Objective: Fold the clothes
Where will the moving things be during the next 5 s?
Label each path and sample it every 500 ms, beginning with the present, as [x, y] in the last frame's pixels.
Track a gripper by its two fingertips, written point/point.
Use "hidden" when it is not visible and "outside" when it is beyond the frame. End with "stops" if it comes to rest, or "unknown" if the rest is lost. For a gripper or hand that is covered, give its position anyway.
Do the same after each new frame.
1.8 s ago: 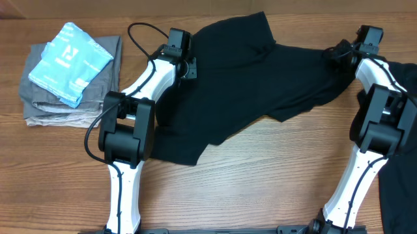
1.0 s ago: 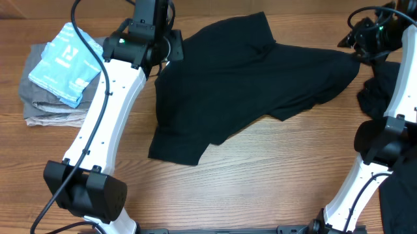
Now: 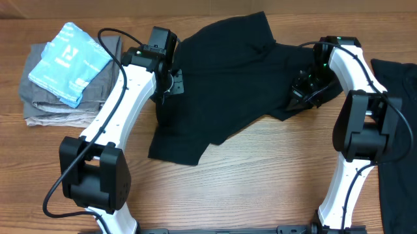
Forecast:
black t-shirt: [235, 83] [236, 83] [237, 84] [246, 90] [254, 101] stops
robot's left gripper: [165, 93]/[175, 92] [167, 99]/[177, 97] [169, 109]/[179, 107] [170, 103]/[181, 101] [173, 96]/[183, 94] [170, 95]/[180, 93] [160, 81]/[175, 78] [168, 99]/[180, 95] [171, 106]/[183, 102] [173, 107]/[185, 104] [174, 112]/[186, 109]
robot's right gripper: [287, 109]/[287, 109] [279, 116]/[279, 116] [286, 122]/[286, 122] [305, 143]/[305, 143] [344, 165]/[344, 165] [343, 129]/[344, 130] [339, 129]/[340, 130] [317, 170]/[317, 170] [321, 170]/[321, 170] [317, 162]/[317, 162] [319, 161]/[319, 161]

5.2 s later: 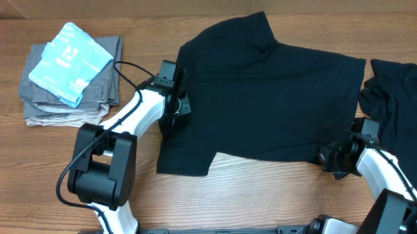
robot's left gripper: [174, 113]/[186, 110] [174, 114]/[186, 111] [174, 114]/[185, 111] [164, 93]/[180, 89] [151, 113]/[171, 108] [152, 120]/[171, 115] [152, 128]/[171, 122] [152, 129]/[171, 124] [152, 129]/[172, 124] [152, 132]/[171, 126] [157, 164]/[172, 157]
robot's right gripper: [320, 160]/[320, 160] [334, 171]/[334, 171] [359, 184]/[359, 186] [363, 149]/[368, 167] [339, 161]/[347, 182] [337, 170]/[345, 192] [339, 172]/[344, 186] [339, 175]/[343, 185] [336, 174]/[341, 190] [337, 181]/[338, 184] [337, 181]/[338, 183]

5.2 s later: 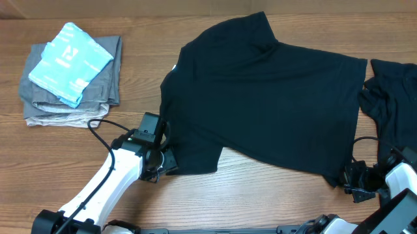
black t-shirt: [261, 102] [261, 102] [261, 102] [259, 103] [259, 102] [264, 95] [268, 88] [267, 87] [268, 86] stops
robot's left gripper: [159, 170]/[173, 164] [161, 173]/[174, 167] [163, 174]/[173, 169] [166, 177]/[166, 177] [158, 154]/[159, 154] [156, 120]/[156, 120] [165, 88]/[165, 88] [178, 71]/[179, 71] [186, 64]/[186, 64] [187, 62]/[187, 62] [186, 64]/[195, 64]
robot's right gripper: [337, 181]/[338, 183] [337, 181]/[338, 183] [337, 181]/[338, 183] [337, 183]/[337, 183] [335, 174]/[335, 174] [345, 157]/[345, 158] [349, 153]/[349, 153] [347, 134]/[347, 135] [345, 129]/[345, 129] [352, 132]/[352, 132] [354, 125]/[356, 127]

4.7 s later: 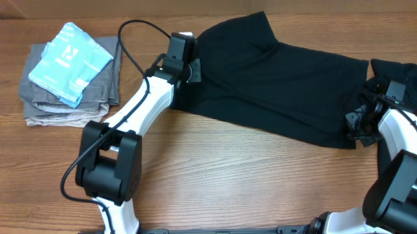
robot's left gripper: [188, 65]/[188, 65] [184, 60]/[201, 59] [186, 76]/[186, 76] [185, 96]/[185, 96] [184, 94]/[184, 94] [184, 94]/[184, 94] [185, 92]/[185, 92] [185, 92]/[185, 92] [185, 92]/[185, 92] [185, 90]/[185, 90] [179, 61]/[179, 61]
robot's right gripper: [353, 131]/[353, 131] [351, 120]/[359, 131] [338, 97]/[345, 105] [309, 121]/[309, 121] [300, 123]/[300, 123] [306, 109]/[306, 109] [314, 83]/[325, 90] [319, 121]/[319, 121] [330, 121]/[331, 121] [334, 103]/[337, 105] [358, 70]/[383, 93]

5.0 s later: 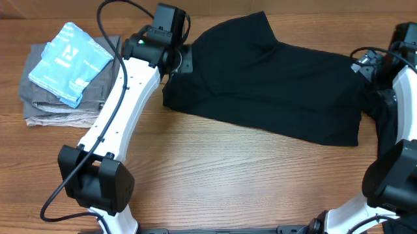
black t-shirt: [270, 84] [270, 84] [268, 84] [268, 84] [268, 84] [259, 87] [250, 90] [245, 94] [243, 98] stops
robot's left gripper: [179, 63]/[179, 63] [174, 103]/[174, 103] [168, 101]/[168, 101] [175, 64]/[175, 64] [186, 77]/[186, 77] [176, 90]/[176, 90] [163, 104]/[163, 104] [161, 111]/[161, 111] [167, 129]/[167, 129] [158, 94]/[164, 93] [166, 36]/[192, 35]

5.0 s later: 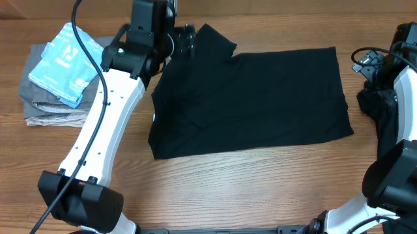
robot's left gripper: [166, 36]/[192, 35] [185, 28]/[200, 29] [183, 48]/[196, 50] [174, 51]/[189, 53] [173, 20]/[188, 22] [177, 34]/[192, 36] [180, 43]/[189, 44] [184, 45]/[185, 45] [182, 43]/[182, 43] stops
robot's right gripper: [360, 71]/[385, 94] [360, 71]/[385, 94] [360, 71]/[385, 94] [360, 71]/[385, 94] [360, 71]/[385, 94] [360, 71]/[385, 94] [360, 71]/[385, 94] [360, 71]/[385, 94] [360, 71]/[385, 94] [363, 64]/[387, 87] [348, 54]/[367, 64]

